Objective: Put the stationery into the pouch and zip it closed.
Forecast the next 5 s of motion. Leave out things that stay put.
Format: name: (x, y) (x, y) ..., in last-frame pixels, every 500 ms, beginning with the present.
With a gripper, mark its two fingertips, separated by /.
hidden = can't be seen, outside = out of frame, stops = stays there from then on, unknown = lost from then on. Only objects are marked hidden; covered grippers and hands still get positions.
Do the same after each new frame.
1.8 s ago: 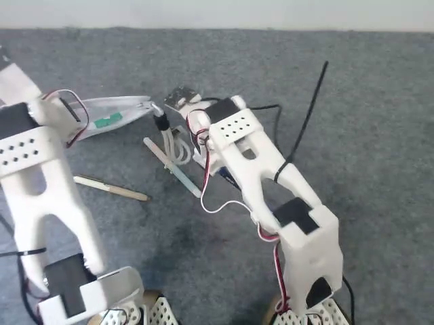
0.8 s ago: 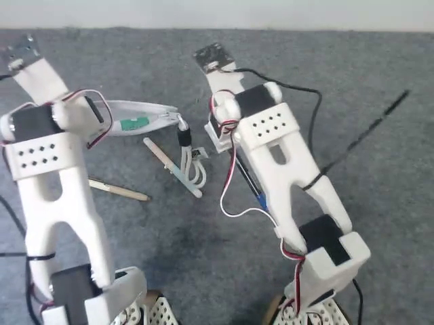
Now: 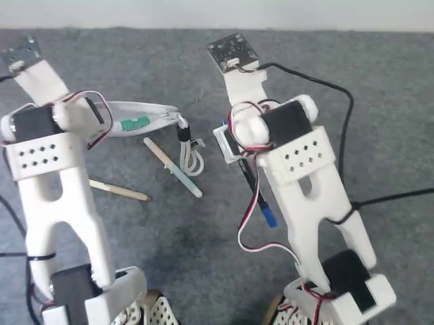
black marker with blue caps: (249, 175) (241, 186) (233, 184) (212, 165) (191, 146) (171, 130) (157, 115) (152, 98) (147, 91) (147, 110) (146, 126)
right gripper: (227, 144)/(237, 138) (218, 152)/(229, 146) (206, 150)/(220, 143) (185, 134)/(200, 125) (163, 117)/(180, 107) (144, 105)/(162, 95) (135, 90)/(152, 82) (133, 70)/(151, 62) (130, 65)/(148, 57) (132, 91)/(149, 83) (135, 118)/(149, 109)

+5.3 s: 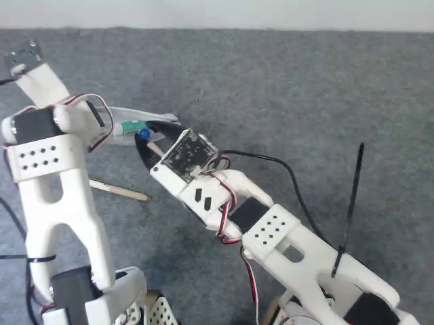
translucent zipper pouch: (122, 125) (121, 128) (121, 129) (122, 127) (119, 128) (107, 127) (86, 130) (62, 133) (53, 135) stops
black marker with blue caps: (144, 134) (138, 137) (134, 133) (134, 131) (129, 131) (116, 131) (93, 135) (68, 140) (57, 142) stops
left gripper: (87, 125)/(87, 118) (87, 125)/(87, 118) (88, 126)/(87, 119) (88, 126)/(87, 119) (86, 126)/(85, 120) (73, 129)/(72, 122) (53, 134)/(51, 127) (31, 139)/(28, 132) (22, 143)/(19, 136) stops
right gripper: (136, 134)/(147, 123) (129, 137)/(139, 126) (128, 141)/(143, 121) (142, 152)/(155, 129) (153, 170)/(168, 144) (166, 188)/(183, 159) (172, 192)/(189, 166) (174, 188)/(190, 168) (176, 186)/(191, 169) (178, 182)/(189, 171) (185, 181)/(192, 174)

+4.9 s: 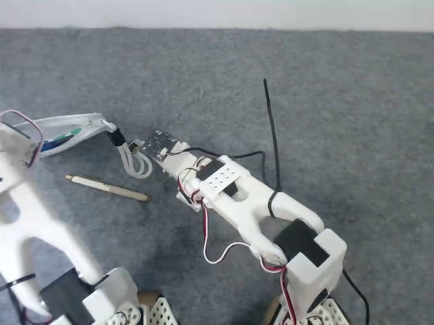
translucent zipper pouch: (53, 135) (53, 135) (53, 135) (53, 135) (53, 135) (53, 135) (53, 135) (53, 135) (53, 135) (53, 135) (66, 129)
black marker with blue caps: (57, 142) (57, 142) (57, 142) (57, 142) (57, 142) (57, 142) (57, 142) (57, 142) (57, 142) (57, 142) (71, 135)
pastel pink and blue pen: (175, 169) (199, 177) (217, 183) (217, 183) hidden hidden hidden hidden (219, 185) (227, 184) (243, 175)
left gripper: (22, 143)/(19, 136) (22, 143)/(19, 136) (22, 143)/(19, 136) (22, 143)/(19, 136) (22, 143)/(19, 136) (22, 143)/(19, 136) (22, 143)/(19, 136) (22, 143)/(19, 136) (22, 143)/(19, 136) (22, 143)/(19, 136) (35, 134)/(32, 127)
right gripper: (180, 179)/(187, 173) (203, 188)/(210, 181) (218, 193)/(227, 185) (213, 190)/(226, 177) (207, 185)/(222, 171) (200, 180)/(215, 165) (193, 174)/(208, 160) (191, 171)/(204, 159) (196, 168)/(203, 162) (205, 165)/(212, 159) (220, 154)/(228, 149)

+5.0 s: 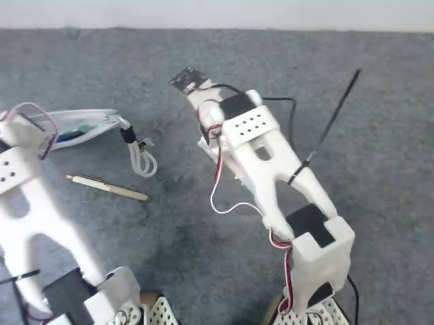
translucent zipper pouch: (66, 129) (102, 131) (102, 133) (92, 134) (92, 135) (96, 136) (104, 138) stops
black marker with blue caps: (71, 135) (102, 137) (103, 138) (90, 142) (90, 142) (96, 141) (106, 139) stops
pastel pink and blue pen: (243, 175) (250, 171) (254, 173) (252, 173) (239, 177) (233, 169) (212, 159) (191, 149) (176, 132) (147, 132) (138, 129)
left gripper: (35, 134)/(32, 127) (68, 123)/(71, 116) (69, 123)/(71, 116) (55, 128)/(56, 121) (55, 129)/(56, 122) (62, 126)/(64, 119) (73, 122)/(76, 116) stops
right gripper: (220, 154)/(228, 149) (229, 148)/(237, 142) (236, 144)/(245, 139) (233, 143)/(243, 138) (218, 145)/(229, 139) (213, 133)/(228, 127) (200, 120)/(215, 116) (182, 110)/(200, 106) (173, 95)/(194, 92) (143, 101)/(163, 95) (133, 103)/(152, 98)

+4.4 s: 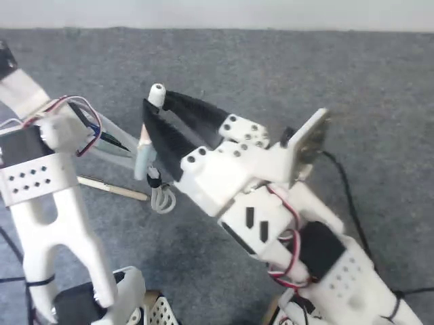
translucent zipper pouch: (105, 138) (105, 138) (106, 138) (107, 137) (107, 137) (106, 140) (106, 141) (106, 140) (96, 143) (77, 151) (49, 165)
black marker with blue caps: (108, 138) (108, 138) (108, 138) (108, 138) (108, 138) (108, 139) (107, 138) (108, 138) (85, 139) (55, 146) (24, 163)
pastel pink and blue pen: (149, 133) (140, 129) (132, 126) (128, 128) (132, 141) (130, 155) (123, 157) (122, 157) (105, 157) (92, 157) hidden
left gripper: (75, 122)/(77, 115) (75, 122)/(77, 115) (75, 122)/(77, 116) (76, 123)/(78, 117) (77, 124)/(79, 117) (77, 124)/(80, 117) (77, 124)/(80, 117) (76, 123)/(79, 117) (57, 129)/(59, 123) (43, 134)/(45, 127) outside
right gripper: (144, 100)/(165, 95) (135, 103)/(154, 97) (126, 105)/(144, 99) (122, 115)/(139, 108) (125, 139)/(138, 130) (124, 159)/(135, 144) (127, 166)/(147, 131) (130, 178)/(143, 149) (133, 186)/(143, 161) (135, 194)/(144, 169) (134, 202)/(143, 177)

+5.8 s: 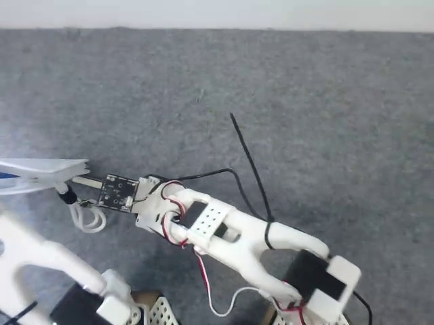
black marker with blue caps: (6, 175) (6, 175) (6, 175) (6, 175) (6, 175) (8, 173) (11, 171) stops
beige click pen: (108, 188) (108, 188) (108, 188) (124, 186) (150, 183) (200, 182) (233, 184) (238, 191) stops
right gripper: (130, 207)/(139, 181) (127, 204)/(135, 183) (127, 199)/(131, 188) (142, 197)/(146, 188) (167, 195)/(171, 186) (214, 195)/(219, 187) (244, 199)/(251, 189) (244, 204)/(254, 191) (228, 194)/(240, 179) (214, 186)/(226, 171) (214, 183)/(224, 171)

